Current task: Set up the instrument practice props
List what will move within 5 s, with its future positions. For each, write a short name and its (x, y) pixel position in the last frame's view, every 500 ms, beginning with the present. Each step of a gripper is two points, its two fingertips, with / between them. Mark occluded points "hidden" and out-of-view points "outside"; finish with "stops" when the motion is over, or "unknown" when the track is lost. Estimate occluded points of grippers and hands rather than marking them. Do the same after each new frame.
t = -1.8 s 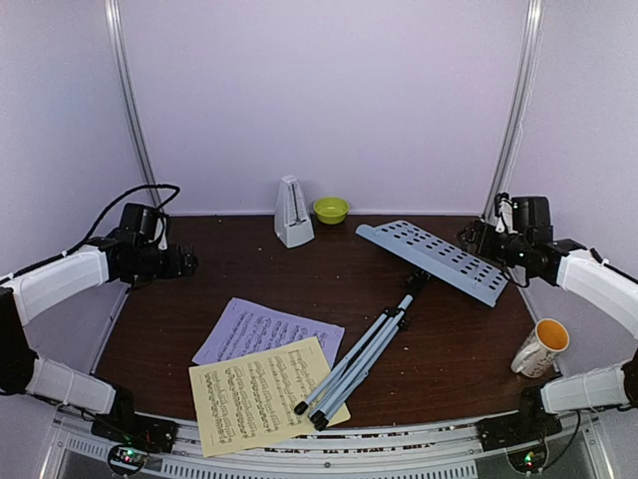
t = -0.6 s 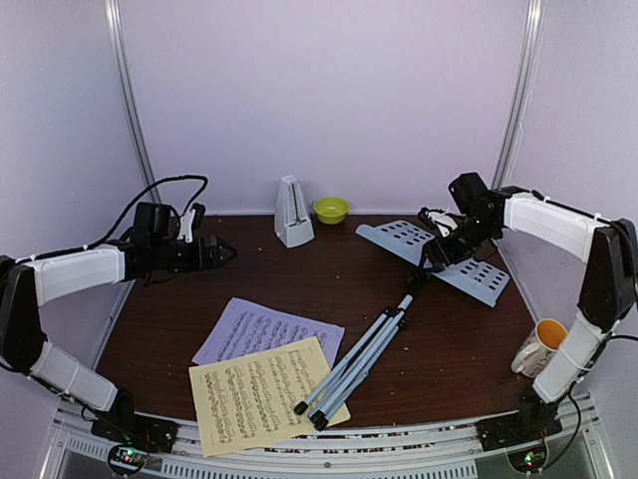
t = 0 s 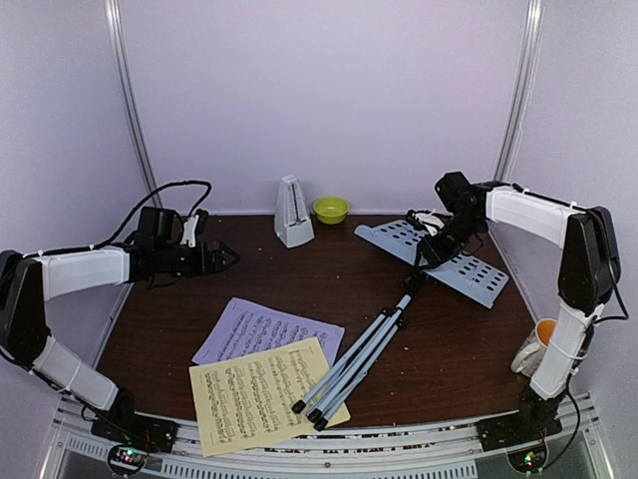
light blue music stand: (404, 301) (403, 301) (414, 292) (426, 240) (438, 188) (450, 137) (444, 134) (437, 139) stops
yellow sheet music: (265, 395) (263, 393) (253, 380) (258, 378) (263, 376) (268, 373) stops
robot's left gripper: (215, 264)/(240, 259) (219, 266)/(243, 260) (219, 264)/(242, 258) (217, 250)/(239, 244) (223, 244)/(247, 244) (292, 253)/(317, 275) (338, 241)/(366, 267) (350, 226)/(379, 250) (372, 228)/(398, 251) (368, 225)/(391, 242) (369, 220)/(391, 236)
robot's right gripper: (416, 269)/(427, 263) (423, 268)/(425, 267) (435, 257)/(435, 257) (463, 197)/(464, 196) (482, 158)/(483, 158) (469, 133)/(469, 132) (458, 128)/(459, 128) (448, 139)/(448, 138) (451, 142)/(452, 142) stops

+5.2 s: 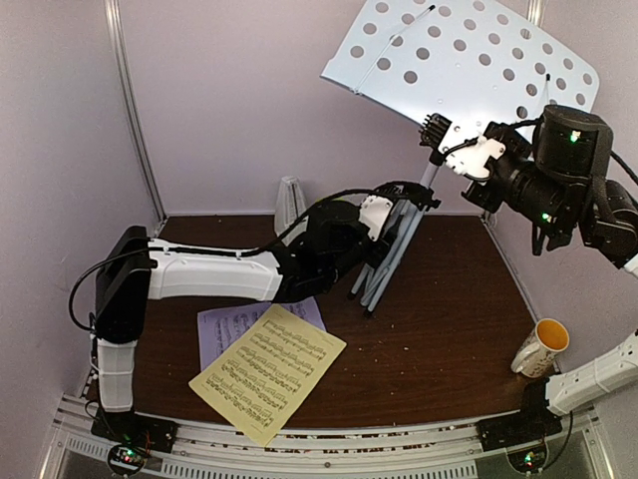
light blue music stand: (442, 140) (440, 139) (444, 131) (440, 136) (440, 143) (437, 146) (433, 146) (428, 147) stops
robot's left gripper: (376, 213)/(395, 227) (392, 220)/(395, 223) (396, 210)/(400, 213) (393, 214)/(397, 218) (392, 231)/(395, 235) (384, 230)/(386, 234) (383, 232)/(385, 237) (380, 234)/(381, 239) (379, 234)/(381, 240) (376, 233)/(379, 244) (352, 252)/(352, 278)
robot's right gripper: (455, 142)/(456, 141) (451, 141)/(451, 140) (459, 125)/(460, 124) (457, 127)/(457, 126) (455, 130)/(455, 129) (449, 129)/(450, 128) (436, 128)/(436, 128) (428, 114)/(435, 98) (421, 101)/(449, 59) (403, 109)/(447, 48) (398, 151)/(446, 89)

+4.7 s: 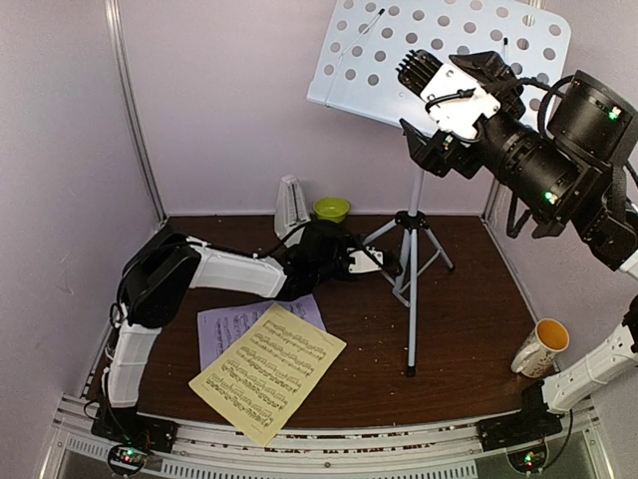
light blue music stand: (424, 147) (425, 147) (426, 147) (426, 147) (426, 147) (425, 147) (423, 146) (402, 146) (369, 142) (341, 139) (336, 140)
robot's left gripper: (365, 240)/(367, 260) (348, 264)/(348, 290) (338, 258)/(342, 284) (355, 227)/(361, 249) (359, 248)/(363, 262) (360, 249)/(361, 254) (356, 250)/(357, 255) (338, 253)/(340, 257) (302, 253)/(304, 257) (284, 255)/(288, 259) (229, 270)/(254, 278)
robot's right gripper: (402, 120)/(450, 59) (400, 179)/(446, 117) (382, 271)/(421, 223) (398, 281)/(435, 263) (403, 269)/(437, 261) (393, 272)/(427, 264) (391, 271)/(423, 263) (388, 269)/(419, 261) (374, 269)/(403, 260) (367, 272)/(395, 263) (354, 290)/(379, 275)

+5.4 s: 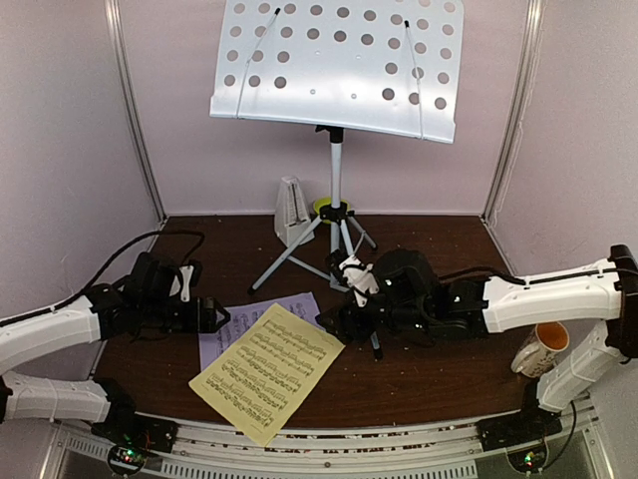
yellow sheet music: (268, 373) (268, 373) (269, 373) (273, 371) (280, 367) stops
purple sheet music: (262, 336) (262, 336) (263, 336) (266, 335) (273, 332) (276, 330) stops
robot's left gripper: (204, 319)/(229, 317) (191, 374)/(213, 365) (202, 378)/(219, 368) (211, 376)/(223, 369) (221, 373)/(230, 368) (225, 361)/(233, 358) (221, 361)/(236, 356) (224, 355)/(239, 352) (232, 359)/(246, 355) (228, 357)/(241, 353) (241, 356)/(250, 352)
robot's right gripper: (317, 320)/(340, 301) (290, 345)/(308, 326) (284, 362)/(298, 347) (286, 366)/(297, 354) (287, 369)/(298, 357) (288, 371)/(299, 360) (289, 371)/(298, 360) (289, 370)/(298, 361) (291, 369)/(297, 362) stops

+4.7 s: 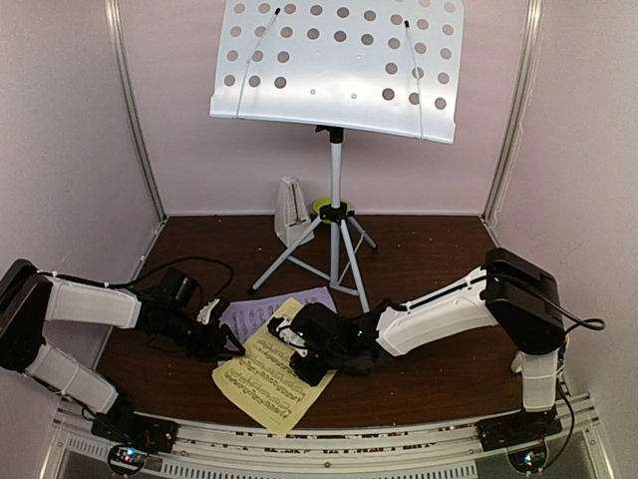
yellow sheet music: (281, 366) (279, 367) (278, 367) (281, 366) (279, 366) (280, 365) (277, 350) (270, 348) (274, 359) (289, 384) (297, 388)
robot's left gripper: (233, 357)/(244, 353) (237, 358)/(249, 353) (219, 363)/(232, 356) (233, 366)/(242, 360) (244, 355)/(254, 346) (251, 344)/(255, 341) (248, 329)/(248, 329) (243, 311)/(243, 311) (237, 337)/(237, 337) (255, 357)/(255, 357) (266, 359)/(266, 360)
robot's right gripper: (293, 366)/(296, 362) (292, 365)/(294, 362) (293, 364)/(295, 362) (293, 364)/(295, 362) (294, 364)/(295, 362) (293, 364)/(295, 361) (294, 361)/(300, 354) (294, 329)/(315, 290) (312, 326)/(322, 275) (313, 353)/(318, 315) (309, 364)/(312, 349)

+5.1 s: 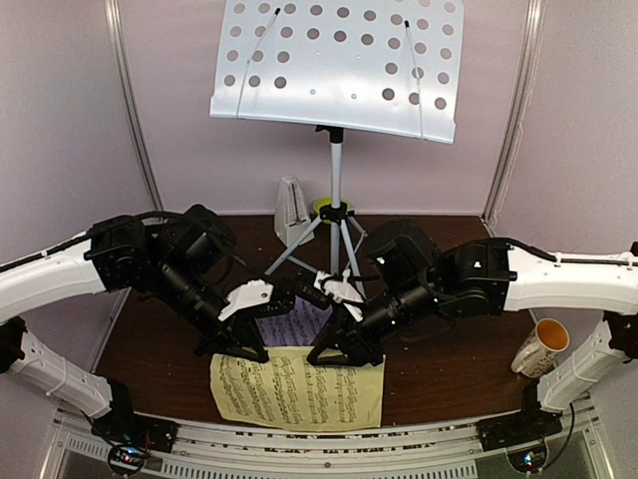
yellow sheet music: (298, 388) (305, 351) (331, 255) (335, 216) (326, 225) (322, 257) (325, 283) (350, 244) (365, 172) (376, 94) (383, 42)
robot's left gripper: (266, 359)/(266, 359) (237, 272)/(244, 301) (222, 233)/(236, 266) (262, 215)/(265, 243) (266, 193)/(266, 193) (277, 231)/(277, 231) (291, 251)/(291, 251) (279, 217)/(282, 233) (228, 120)/(244, 134) (211, 64)/(234, 69) (236, 56)/(261, 62)
robot's right gripper: (310, 362)/(312, 351) (331, 329)/(331, 328) (401, 238)/(402, 237) (430, 208)/(430, 207) (413, 224)/(413, 222) (397, 255)/(412, 222) (369, 266)/(374, 254) (399, 232)/(399, 232) (460, 128)/(460, 128) (473, 25)/(473, 26) outside

